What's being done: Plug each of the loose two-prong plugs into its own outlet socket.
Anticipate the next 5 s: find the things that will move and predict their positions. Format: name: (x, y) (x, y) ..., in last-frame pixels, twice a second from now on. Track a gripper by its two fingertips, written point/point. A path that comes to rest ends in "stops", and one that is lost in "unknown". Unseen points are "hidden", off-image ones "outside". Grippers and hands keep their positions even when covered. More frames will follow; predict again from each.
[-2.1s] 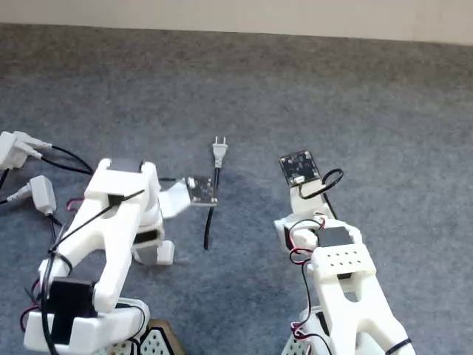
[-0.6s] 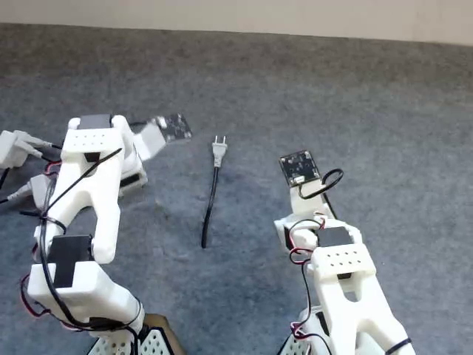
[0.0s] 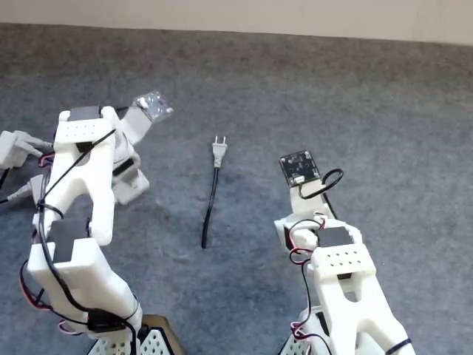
white outlet socket with black cord: (130, 188) (138, 205) (146, 221) (154, 238) (148, 234) (150, 237) (147, 217) hidden hidden hidden hidden
left gripper: (132, 197)/(122, 179) (136, 214)/(126, 195) (140, 231)/(130, 210) (144, 248)/(135, 226) (144, 247)/(136, 228) (148, 251)/(140, 230) (142, 233)/(138, 210) (146, 215)/(143, 192) (157, 201)/(154, 180) (139, 200)/(133, 181) (101, 208)/(91, 191)

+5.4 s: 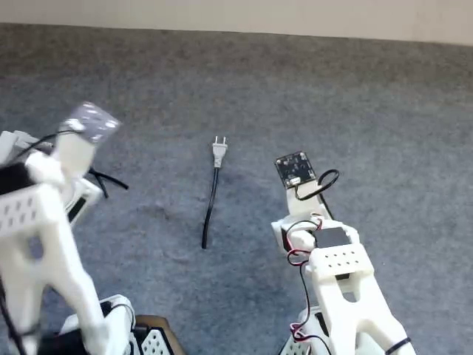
white outlet socket with black cord: hidden (164, 229) (165, 233) (166, 238) (167, 243) stops
white two-prong plug with black cord: (214, 185) (214, 185) (214, 185) (214, 185) (214, 185) (214, 185) (214, 185) (224, 188) (247, 200) hidden hidden
left gripper: (71, 214)/(57, 199) (136, 235)/(129, 215) (157, 228)/(148, 208) (147, 203)/(132, 185) (131, 180)/(111, 168) (99, 169)/(81, 172) (104, 169)/(88, 172) stops
right gripper: (291, 231)/(303, 228) (291, 231)/(303, 228) (291, 231)/(303, 227) (291, 231)/(303, 227) (279, 222)/(292, 218) (222, 182)/(244, 177) (213, 166)/(234, 161) (217, 160)/(233, 156) (230, 183)/(240, 175) (244, 219)/(254, 209) (251, 235)/(260, 225)

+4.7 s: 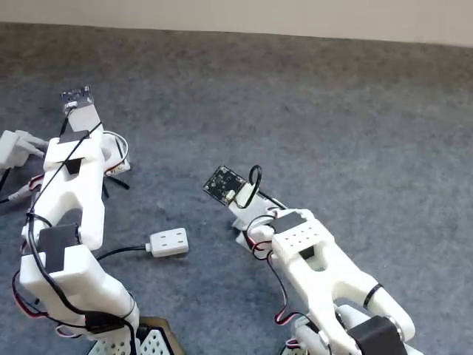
white two-prong plug with black cord: hidden hidden (262, 226) (262, 226) hidden hidden (260, 224) (252, 226) (239, 229) (227, 232) (224, 240)
left gripper: (106, 167)/(90, 171) (106, 167)/(90, 171) (106, 167)/(90, 171) (106, 167)/(90, 171) (107, 167)/(91, 171) (108, 168)/(92, 171) (115, 173)/(97, 174) (131, 175)/(108, 172) (154, 176)/(123, 167) (177, 176)/(138, 162) (184, 189)/(144, 173)
right gripper: (250, 233)/(259, 223) (251, 237)/(261, 226) (242, 211)/(253, 198) (243, 214)/(254, 201) (241, 212)/(251, 200) (240, 211)/(251, 200) (242, 213)/(252, 203) (234, 215)/(244, 204) (220, 217)/(231, 205) (207, 218)/(218, 206) (203, 224)/(214, 212)

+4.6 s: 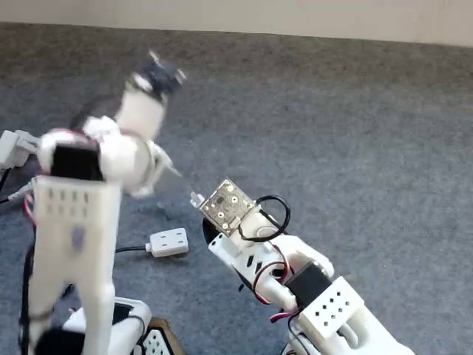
white two-prong plug with black cord: (224, 233) (224, 242) (224, 251) (223, 253) (217, 249) (202, 245) (186, 241) (175, 240) (172, 246) (180, 239) (180, 238)
left gripper: (181, 176)/(140, 161) (185, 192)/(145, 176) (189, 208)/(149, 191) (176, 199)/(133, 182) (103, 162)/(60, 160) outside outside outside outside outside outside
right gripper: (204, 218)/(216, 206) (202, 226)/(214, 214) (200, 234)/(211, 222) (198, 232)/(210, 220) (198, 233)/(210, 223) (189, 233)/(201, 224) (177, 233)/(189, 224) (169, 234)/(181, 226) (166, 238)/(179, 230) (173, 233)/(186, 225) (173, 232)/(186, 224)

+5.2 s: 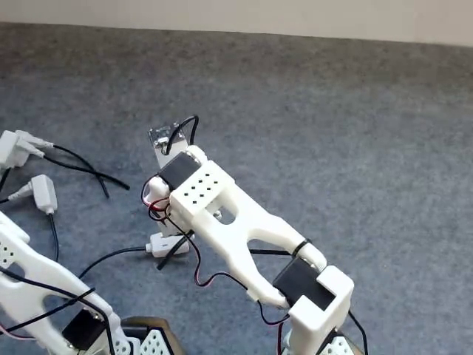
white two-prong plug with black cord: (180, 238) (175, 239) (172, 240) (171, 246) (170, 249) (168, 251) (167, 251) (167, 251) (168, 248) (170, 237) (174, 228)
right gripper: (173, 232)/(186, 224) (169, 233)/(182, 224) (166, 234)/(179, 226) (166, 239)/(179, 231) (166, 241)/(178, 233) (164, 243)/(177, 235) (164, 243)/(177, 235) (164, 243)/(177, 235) (168, 245)/(180, 236) (168, 238)/(186, 227) (171, 220)/(195, 205)

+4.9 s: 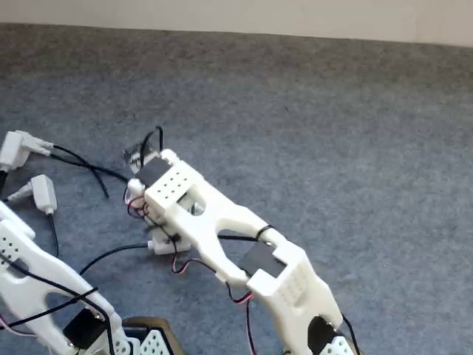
white outlet socket with black cord: (169, 241) (169, 241) (169, 241) (171, 240) hidden hidden hidden (65, 181) (66, 182) hidden (66, 182)
white two-prong plug with black cord: (171, 230) (183, 223) (183, 223) (191, 223) hidden hidden (84, 122) (74, 138) (73, 139) hidden (73, 139)
white socket with inserted plug: (21, 151) (26, 152) hidden (25, 152) (25, 152) (25, 152) (25, 152) hidden (30, 159) hidden (30, 159)
left gripper: (5, 175)/(0, 164) (23, 154)/(7, 143) (115, 200)/(92, 174) (165, 257)/(154, 226) (164, 245)/(153, 220) (138, 220)/(126, 201) (72, 179)/(55, 168) (85, 180)/(46, 163) (74, 141)/(24, 136) (117, 185)/(70, 178) (141, 223)/(104, 214)
right gripper: (167, 232)/(190, 217) (191, 174)/(218, 162) (288, 170)/(315, 166) (294, 217)/(313, 214) (292, 227)/(308, 225) (291, 226)/(307, 224) (290, 228)/(305, 226) (295, 225)/(310, 223) (318, 215)/(332, 215) (325, 221)/(336, 222) (319, 234)/(330, 235)

